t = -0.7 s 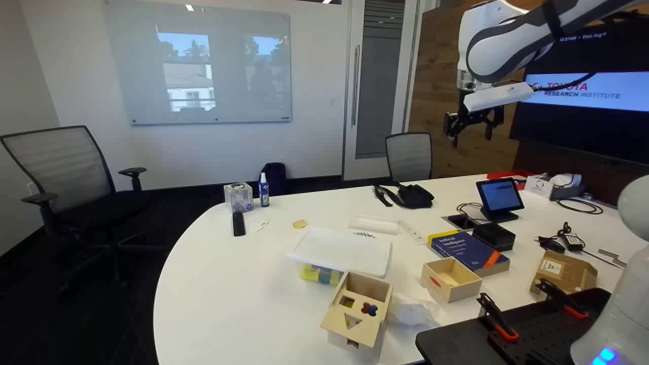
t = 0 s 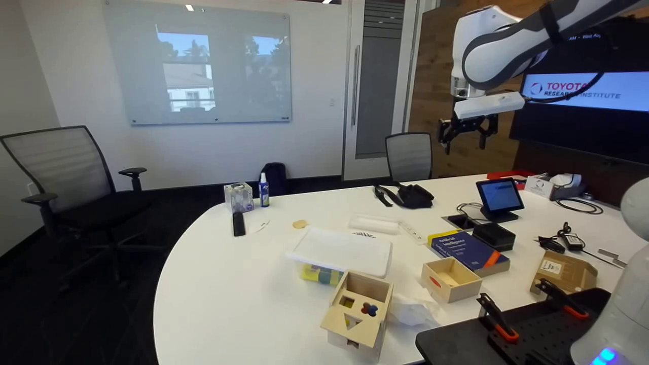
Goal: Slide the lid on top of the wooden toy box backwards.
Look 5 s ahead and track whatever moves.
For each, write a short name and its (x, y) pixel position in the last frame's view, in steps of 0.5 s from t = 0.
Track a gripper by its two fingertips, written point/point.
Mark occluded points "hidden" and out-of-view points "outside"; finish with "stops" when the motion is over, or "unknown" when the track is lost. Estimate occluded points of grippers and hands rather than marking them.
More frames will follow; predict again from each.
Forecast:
gripper: (478, 148)/(447, 153) (448, 189)/(414, 189) (417, 223)/(384, 224) (390, 254)/(359, 257) (385, 255)/(355, 258) (388, 260)/(357, 263) (392, 279)/(358, 282) (385, 308)/(347, 309) (376, 330)/(336, 327) (367, 350)/(327, 346) (363, 358)/(324, 352)

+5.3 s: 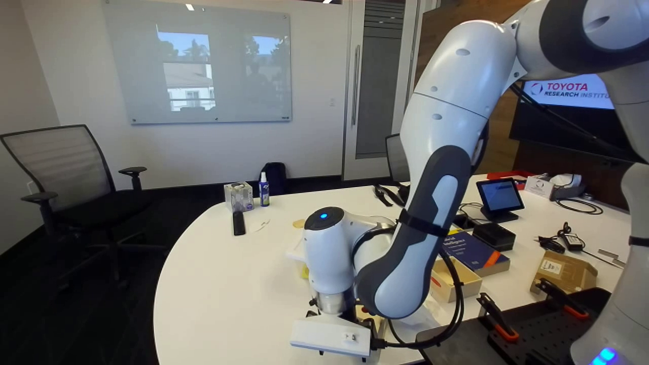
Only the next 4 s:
wooden lid with shape cutouts: (355, 316) (355, 316) (355, 316) (357, 312) (358, 308) (360, 304) hidden hidden hidden
gripper: (360, 356)/(322, 350) (359, 350)/(322, 342) (360, 346)/(324, 336) (361, 339)/(327, 328) (363, 330)/(330, 319) (367, 327)/(336, 314) (372, 328)/(340, 315) (376, 324)/(344, 312) (369, 322)/(336, 311)

